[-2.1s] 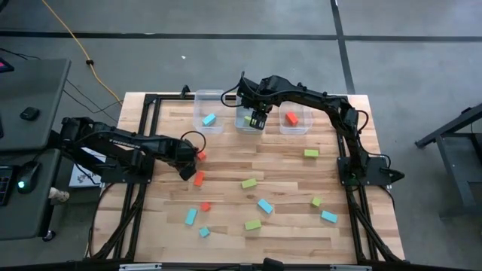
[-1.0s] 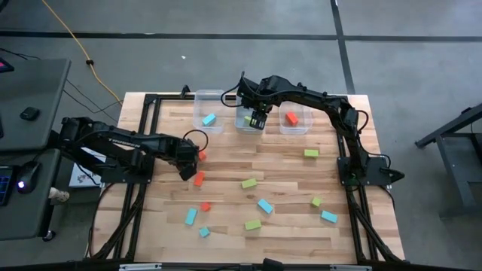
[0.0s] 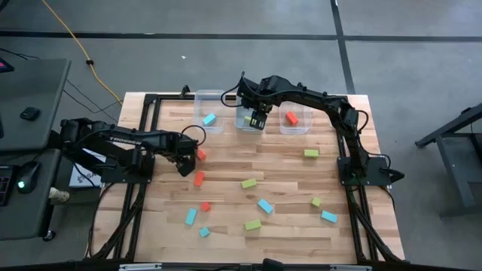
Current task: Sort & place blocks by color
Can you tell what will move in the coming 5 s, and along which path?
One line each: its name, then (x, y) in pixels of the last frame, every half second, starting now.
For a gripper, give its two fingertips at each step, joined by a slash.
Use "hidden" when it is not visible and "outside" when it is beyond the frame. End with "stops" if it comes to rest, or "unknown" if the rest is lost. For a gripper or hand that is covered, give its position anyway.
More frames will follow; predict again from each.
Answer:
small red cube: hidden hidden hidden hidden hidden (208, 136) (220, 117) (221, 110) stops
robot's left gripper: (179, 155)/(184, 162) (178, 157)/(183, 164) (182, 158)/(185, 162) (185, 157)/(187, 160) (200, 146)/(201, 150) (208, 138)/(210, 140) (223, 114)/(223, 116) (220, 102)/(220, 106) stops
robot's right gripper: (259, 115)/(261, 108) (258, 115)/(261, 108) (258, 115)/(261, 108) (257, 115)/(259, 107) (256, 113)/(258, 105) (257, 111)/(261, 104) (264, 103)/(265, 95) (253, 104)/(252, 96) (240, 102)/(240, 94) (234, 108)/(235, 100) (231, 112)/(232, 100)

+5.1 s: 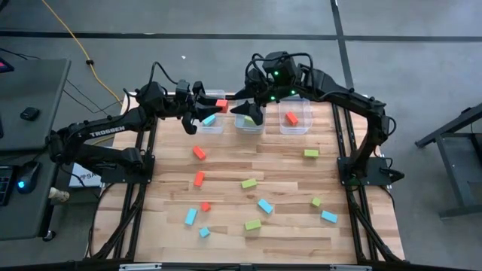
small red cube: (221, 106) (221, 106) (221, 106) (221, 106) (221, 105) (239, 102) (261, 99) hidden hidden hidden hidden
robot's left gripper: (223, 103)/(222, 107) (223, 103)/(222, 106) (223, 103)/(222, 107) (223, 103)/(222, 106) (223, 101)/(222, 109) (221, 94)/(220, 104) (220, 92)/(219, 102) (221, 94)/(220, 103) (222, 97)/(221, 106) stops
robot's right gripper: (231, 111)/(232, 100) (226, 116)/(228, 105) (222, 114)/(224, 103) (221, 111)/(222, 106) (221, 111)/(221, 107) (229, 114)/(231, 109) (261, 107)/(265, 103) (279, 102)/(283, 98) (288, 105)/(292, 102) (292, 109)/(297, 106) (290, 109)/(297, 104)

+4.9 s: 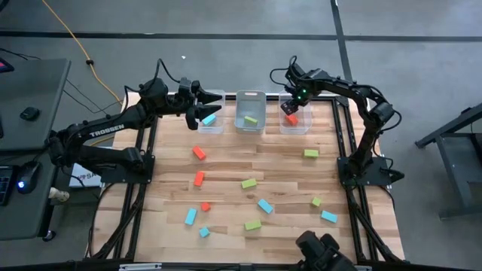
green rectangular block: (311, 153) (311, 153) (311, 153) (311, 153) (311, 153) (311, 153) (311, 153) (311, 153) hidden hidden (250, 97)
robot's right gripper: (290, 110)/(297, 105) (290, 103)/(297, 98) (298, 120)/(305, 113) (308, 149)/(314, 141) (310, 156)/(314, 147) (309, 158)/(312, 148) (309, 159)/(311, 150) (309, 157)/(311, 153) (288, 145)/(290, 141) (257, 115)/(260, 112) (246, 94)/(249, 91)

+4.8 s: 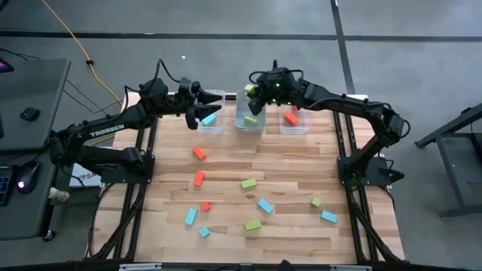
green rectangular block: (251, 90) (250, 108) (249, 114) (247, 118) (244, 123) stops
robot's left gripper: (222, 98)/(221, 106) (222, 98)/(222, 107) (222, 100)/(222, 108) (222, 101)/(222, 110) (221, 107)/(222, 116) (219, 106)/(220, 115) (208, 137)/(209, 144) (197, 153)/(203, 157) (184, 173)/(192, 177) (185, 194)/(194, 198) (185, 208)/(195, 211)
robot's right gripper: (248, 94)/(251, 90) (248, 112)/(251, 109) (249, 119)/(253, 116) (247, 119)/(252, 114) (240, 106)/(247, 100) (243, 80)/(252, 73) (250, 77)/(260, 70) (252, 77)/(261, 68) stops

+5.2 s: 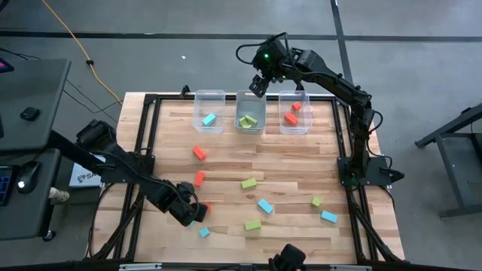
robot's left gripper: (187, 211)/(196, 214) (190, 215)/(199, 218) (187, 215)/(196, 219) (188, 215)/(191, 216) (193, 210)/(196, 212) (205, 172)/(208, 173) (210, 132)/(213, 134) (208, 113)/(211, 115) (209, 109)/(211, 111) stops
robot's right gripper: (254, 79)/(262, 69) (255, 80)/(262, 70) (254, 79)/(262, 69) (254, 79)/(261, 69) (253, 78)/(261, 68) (253, 78)/(260, 68) (254, 79)/(262, 70) (254, 89)/(263, 82) (264, 117)/(274, 109) (264, 144)/(274, 136) (259, 157)/(267, 148)

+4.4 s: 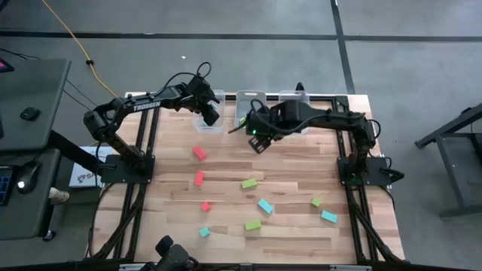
robot's left gripper: (211, 109)/(213, 111) (210, 107)/(214, 111) (207, 104)/(212, 110) (199, 106)/(204, 112) (191, 118)/(197, 123) stops
robot's right gripper: (264, 138)/(274, 130) (261, 156)/(269, 147) (256, 160)/(262, 150) (255, 177)/(255, 165) (253, 185)/(251, 174) (252, 189)/(249, 178) (254, 189)/(251, 179) (252, 188)/(251, 181) (249, 187)/(249, 182) (242, 164)/(242, 159) (238, 123)/(239, 118)

